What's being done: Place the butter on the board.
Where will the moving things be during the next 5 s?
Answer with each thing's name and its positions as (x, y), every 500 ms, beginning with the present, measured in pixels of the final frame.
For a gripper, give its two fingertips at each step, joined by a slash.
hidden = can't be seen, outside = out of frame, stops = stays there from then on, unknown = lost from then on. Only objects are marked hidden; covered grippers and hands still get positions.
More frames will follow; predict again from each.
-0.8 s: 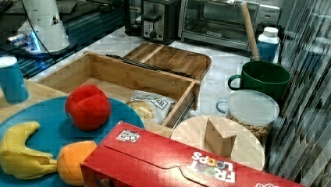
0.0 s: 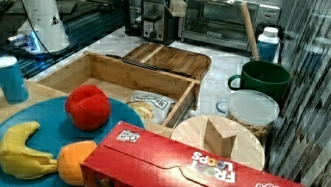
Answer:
butter stick: (177, 5) (156, 14) (153, 20) (152, 26) (153, 32) (155, 39) (154, 44) (151, 47) (148, 50) stops
black robot gripper: outside (152, 8)/(163, 9) (148, 14)/(158, 15) (147, 20)/(158, 21) (149, 27)/(159, 28) (150, 34)/(161, 35) (149, 38)/(162, 40) (144, 40)/(162, 43) (139, 42)/(163, 46) (140, 42)/(164, 45) (142, 41)/(166, 45)

